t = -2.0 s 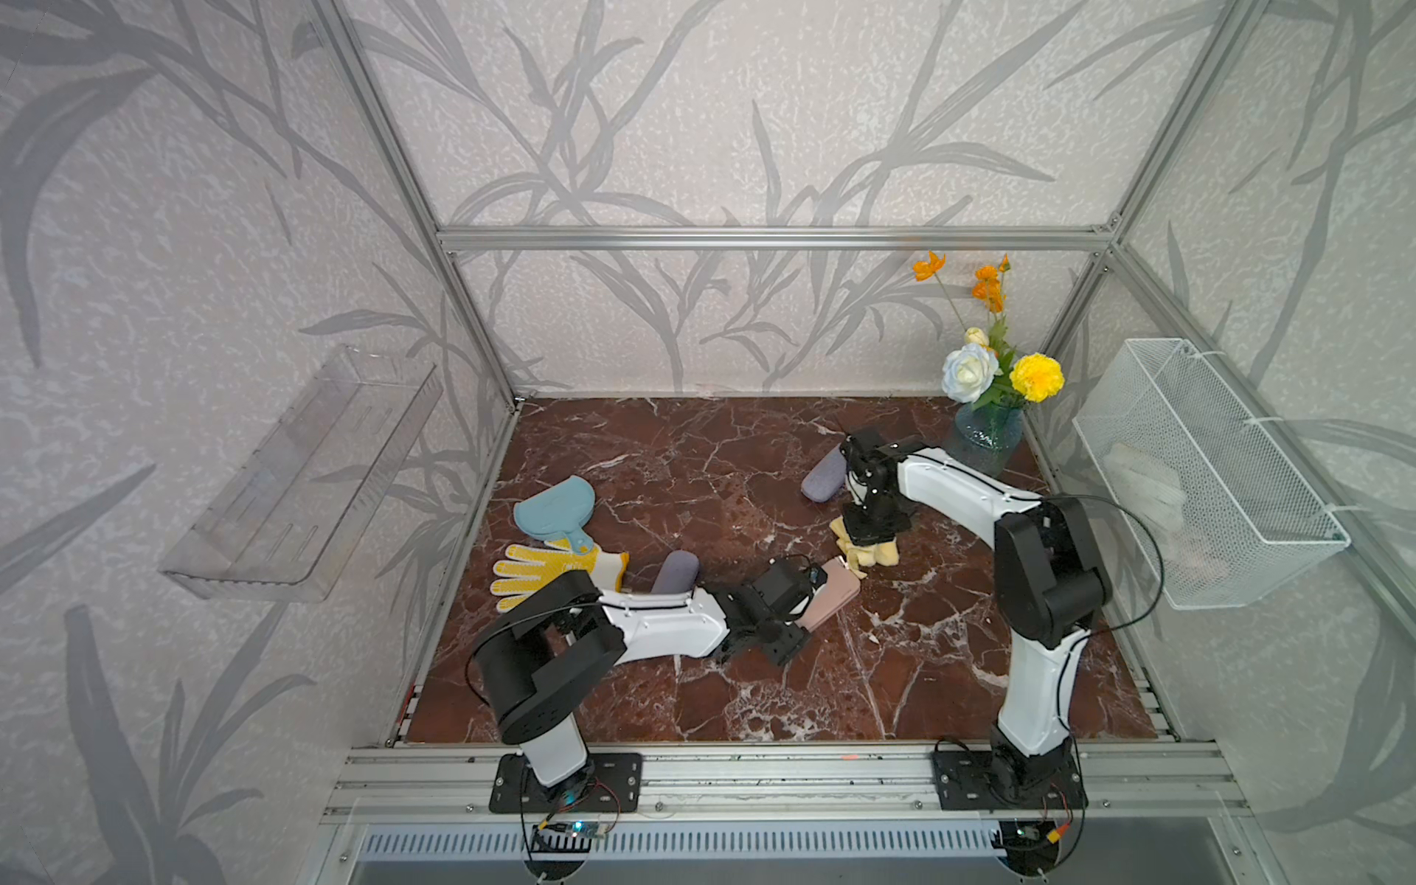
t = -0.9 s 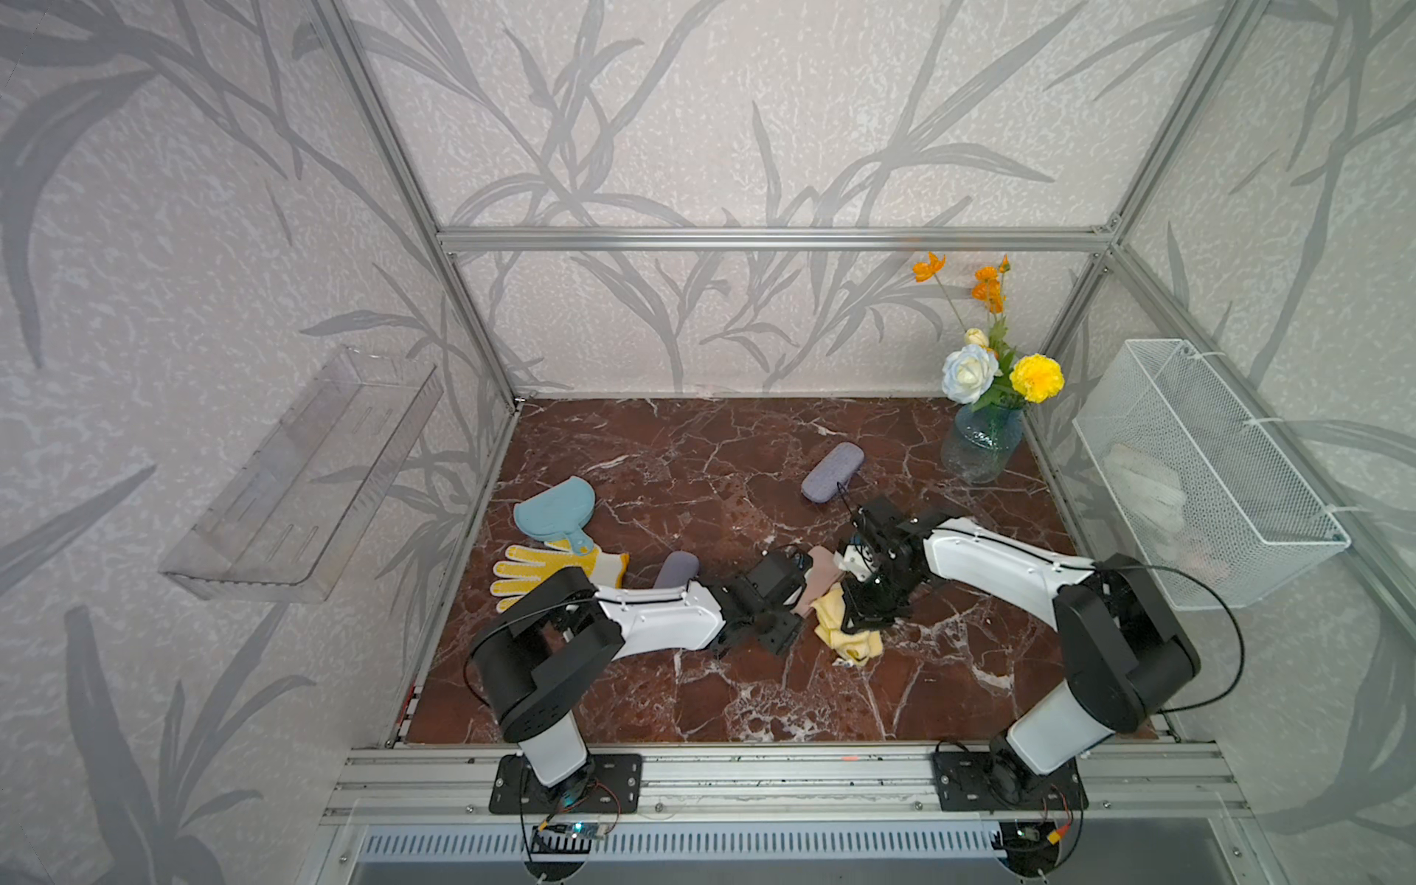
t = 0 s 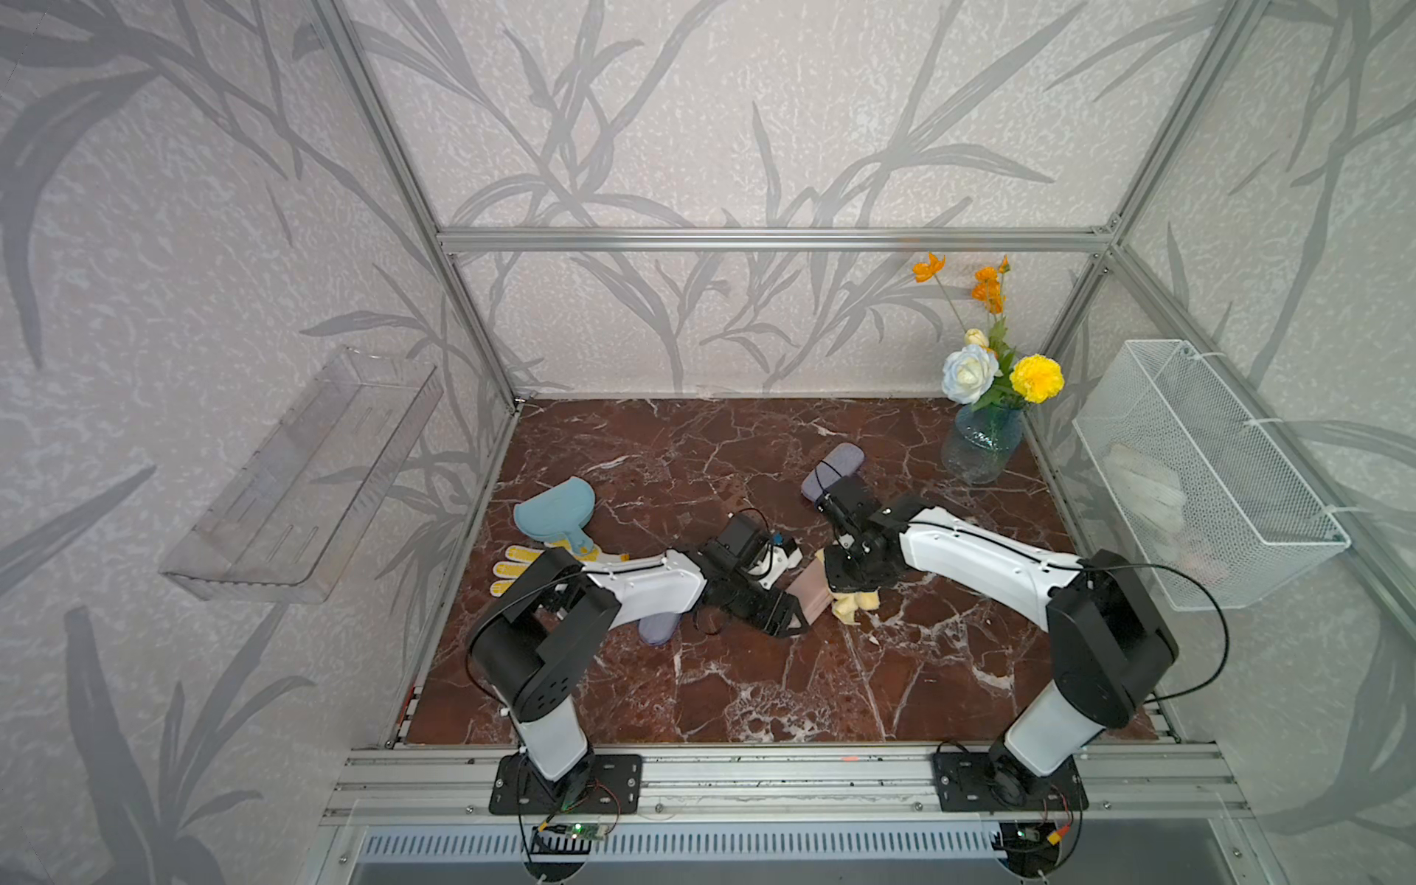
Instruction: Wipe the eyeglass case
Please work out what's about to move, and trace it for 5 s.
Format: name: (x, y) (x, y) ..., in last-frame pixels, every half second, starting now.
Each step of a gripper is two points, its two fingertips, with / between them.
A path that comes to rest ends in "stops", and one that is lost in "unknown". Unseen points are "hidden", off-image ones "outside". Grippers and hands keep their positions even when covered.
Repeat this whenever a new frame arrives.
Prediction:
yellow cloth: (854, 593) (819, 611) (839, 583) (860, 555) (881, 527) (868, 561) (823, 558) (836, 547) (853, 578) (859, 579) (871, 565)
robot's left gripper: (780, 617)/(806, 629) (779, 614)/(804, 624) (779, 612)/(804, 620) (777, 609)/(803, 615) (780, 618)/(807, 626) (787, 624)/(825, 638) (772, 615)/(816, 633) (710, 566)/(761, 584) (731, 577)/(778, 590) (763, 607)/(811, 625) (731, 560)/(776, 575)
robot's right gripper: (839, 584)/(843, 583) (813, 608)/(817, 608) (815, 612)/(818, 612) (834, 569)/(837, 569) (880, 530)/(883, 530) (879, 573)/(882, 573) (829, 548)/(832, 548) (807, 544)/(810, 544) (855, 602)/(859, 603) (853, 570)/(856, 571) (867, 566)/(870, 566)

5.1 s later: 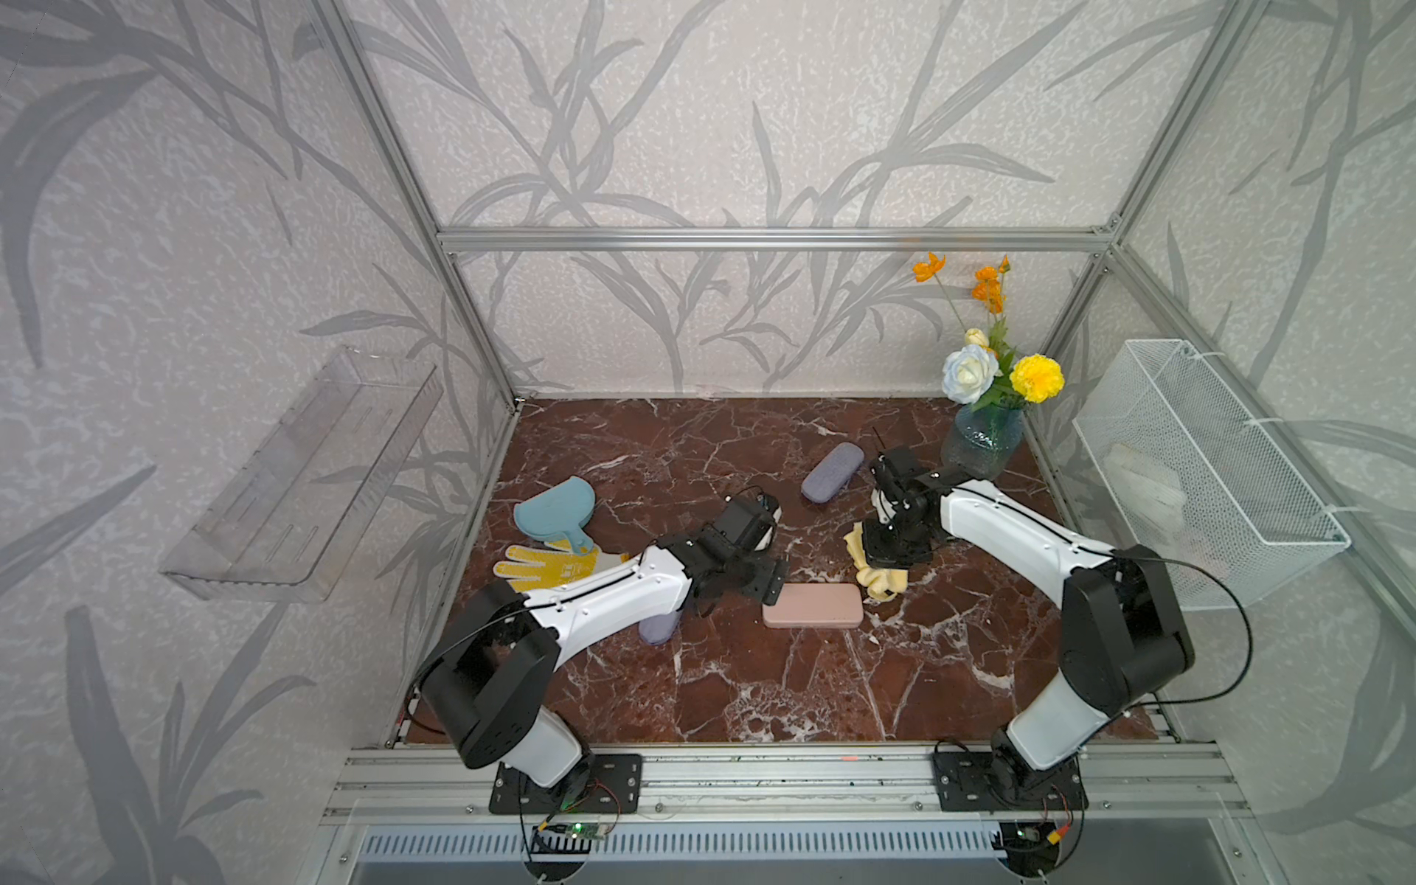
robot's left gripper: (745, 560)/(785, 579) (774, 576)/(803, 618) (765, 595)/(791, 636) (771, 602)/(791, 633) (770, 567)/(796, 616) (770, 575)/(789, 625) (782, 553)/(797, 605) (786, 571)/(797, 621) (789, 586)/(803, 638) (794, 579)/(808, 630) (794, 593)/(806, 629)
robot's right gripper: (872, 564)/(875, 564) (878, 573)/(882, 573) (877, 573)/(880, 574) (860, 579)/(864, 580) (861, 583)/(865, 583) (866, 581)/(870, 582) (892, 579)/(896, 579) (867, 561)/(871, 562) (849, 548)/(853, 548) (881, 560)/(884, 561) (865, 592)/(869, 593)

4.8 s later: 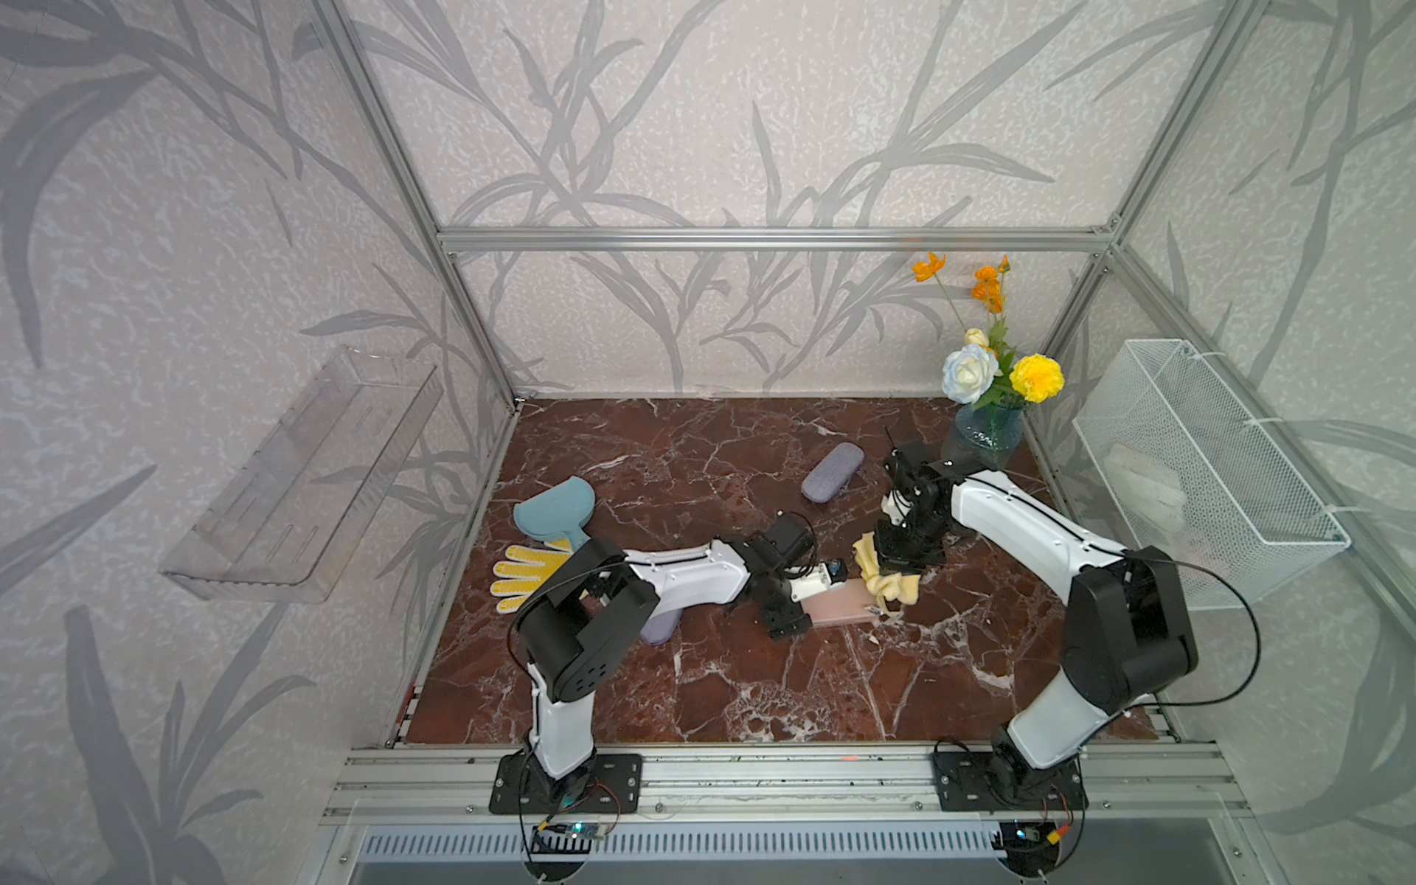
yellow cloth: (885, 571) (854, 611) (850, 602) (845, 595) (836, 588) (825, 581) (884, 559) (836, 554) (788, 548) (816, 550) (857, 553)
robot's right gripper: (881, 573)/(884, 574) (849, 604)/(852, 606) (850, 589)/(854, 590) (891, 580)/(895, 581) (845, 607)/(849, 608) (836, 570)/(840, 571) (884, 554)/(888, 554) (806, 579)/(809, 579) (822, 536)/(825, 535) (846, 558)/(850, 559) (856, 570)/(860, 569)

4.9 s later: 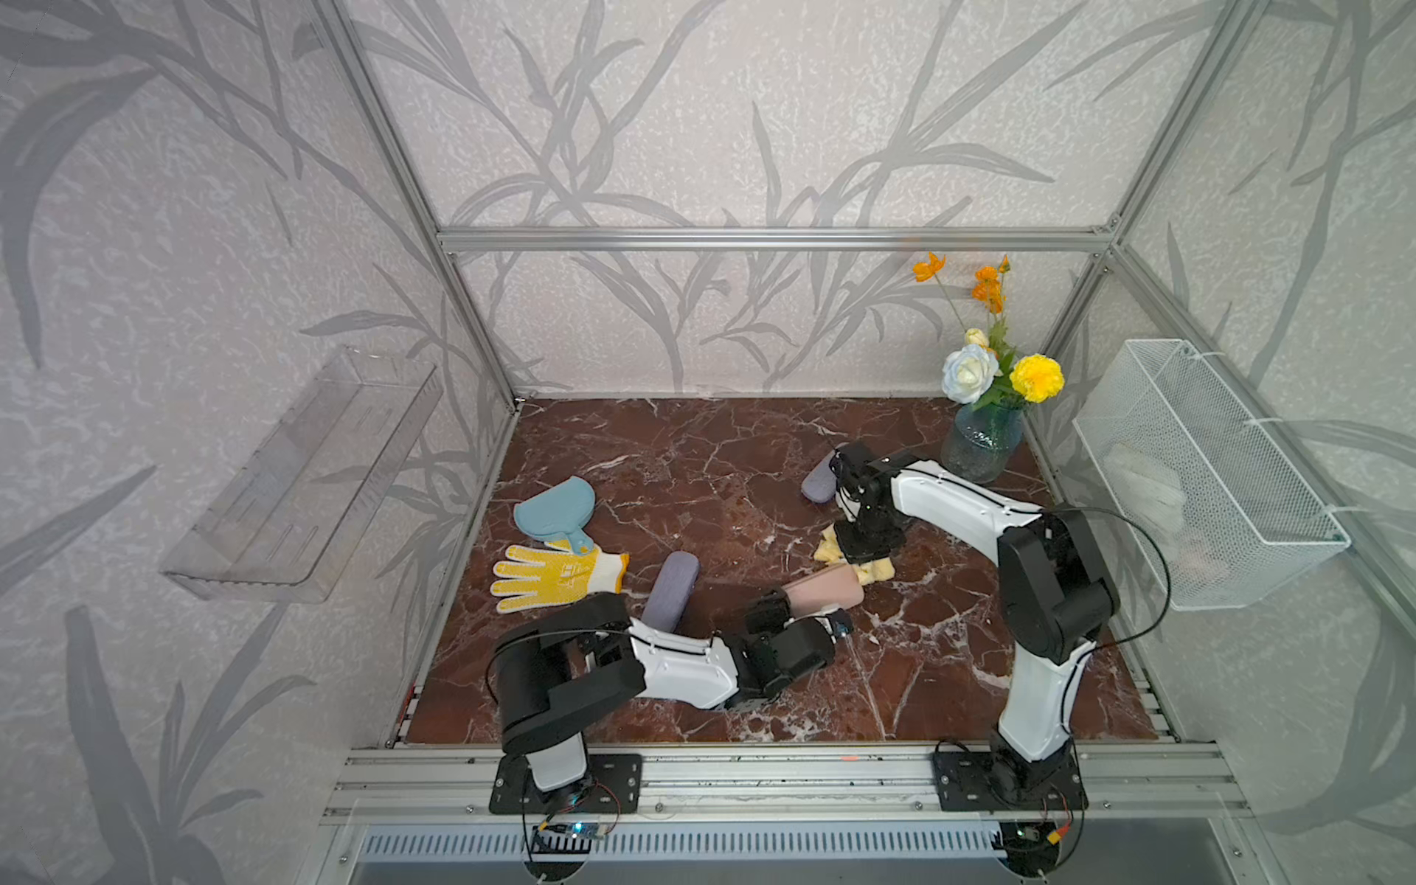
yellow cloth: (854, 553) (869, 554) (874, 560) (849, 574) (852, 590) (847, 606) (839, 605) (866, 573) (845, 569) (881, 566) (821, 613)
robot's right gripper: (858, 563)/(861, 562) (850, 632)/(853, 633) (874, 561)/(878, 561) (822, 595)/(826, 595) (874, 582)/(877, 583) (818, 625)/(822, 625) (863, 580)/(867, 581) (841, 590)/(845, 591) (844, 572)/(847, 572) (881, 567)/(884, 568) (820, 614)/(824, 615)

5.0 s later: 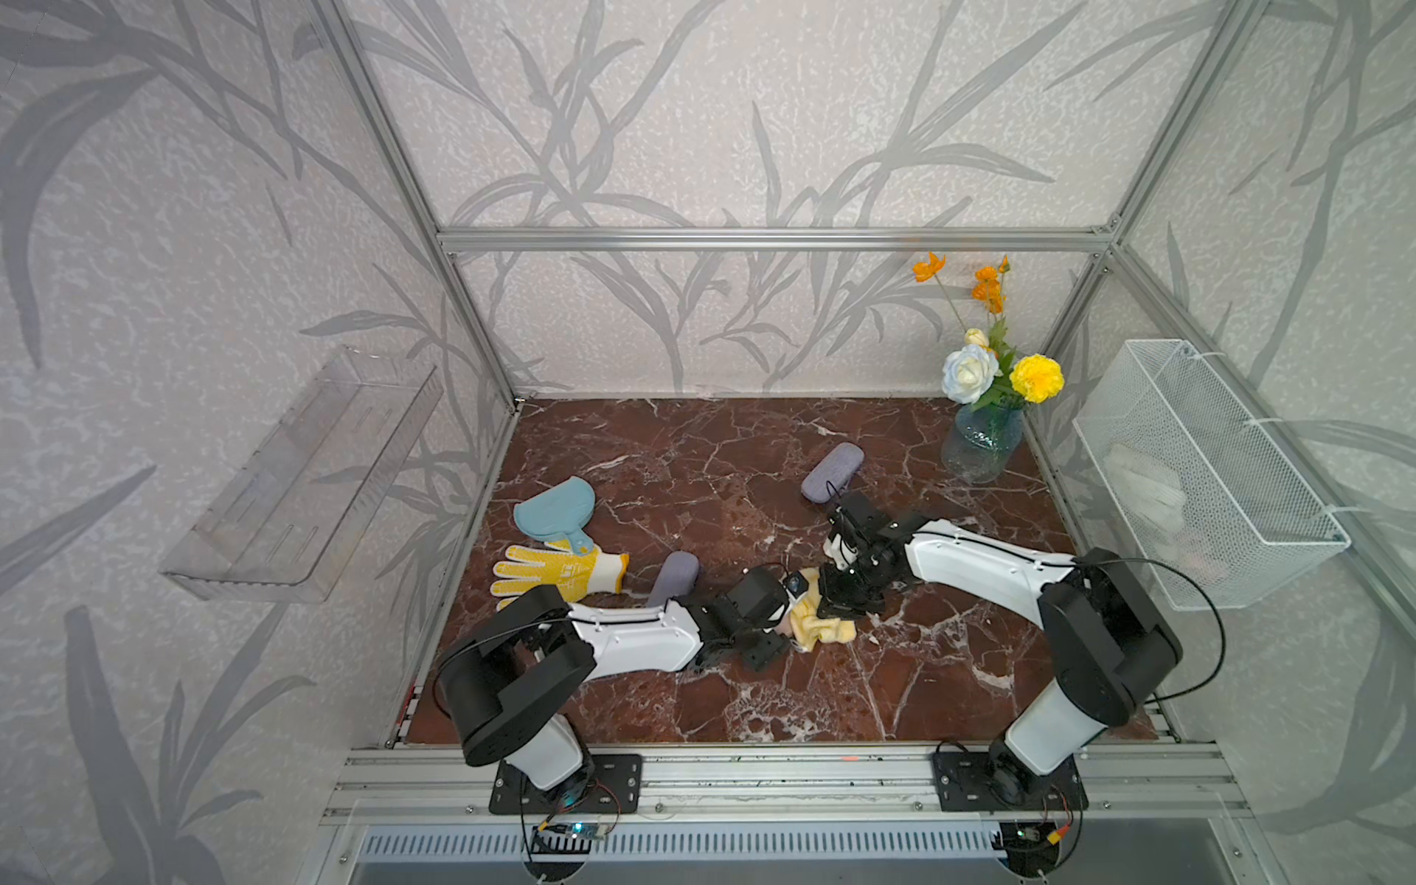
yellow cloth: (821, 613) (820, 590) (819, 567) (820, 552) (828, 556) (844, 572) (852, 587) (838, 595) (823, 604) (833, 580) (808, 581)
robot's right gripper: (820, 614)/(823, 615) (856, 544)/(860, 544) (764, 588)/(767, 588) (859, 561)/(862, 561) (834, 571)/(837, 571) (846, 584)/(849, 585) (855, 605)/(858, 606) (828, 638)/(832, 639) (846, 580)/(850, 580) (829, 588)/(832, 588) (820, 565)/(823, 565)

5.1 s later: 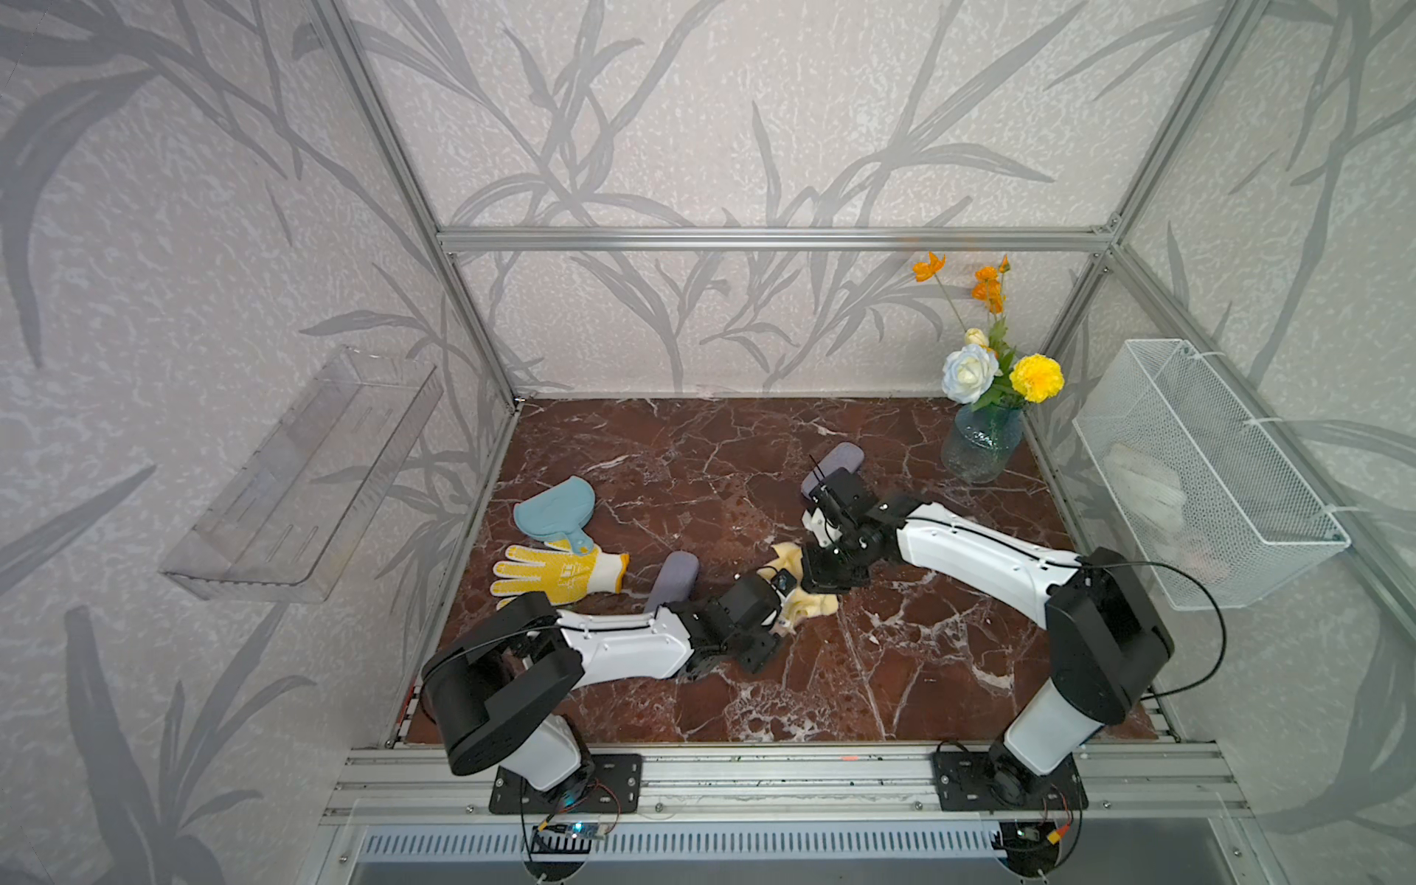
pink eyeglass case: (788, 608) (794, 606) (796, 608) (784, 612) (768, 617) (752, 619) (736, 619) (723, 615) stops
yellow cloth: (799, 584) (847, 544) (794, 563) (785, 581) (788, 600) (787, 612) (779, 614) (808, 582) (866, 582) (888, 583) (887, 584)
robot's left gripper: (750, 613)/(777, 641) (750, 617)/(776, 647) (750, 617)/(776, 648) (750, 615)/(776, 645) (728, 626)/(761, 646) (708, 633)/(748, 650) (708, 621)/(750, 638) (691, 562)/(745, 585) (753, 491)/(802, 515) (792, 469)/(835, 492) (800, 478)/(837, 498)
robot's right gripper: (804, 588)/(807, 588) (846, 551)/(850, 550) (783, 584)/(786, 584) (868, 559)/(871, 559) (808, 609)/(812, 610) (775, 611)/(778, 612) (760, 606)/(764, 607) (811, 585)/(815, 586) (887, 587)/(890, 589) stops

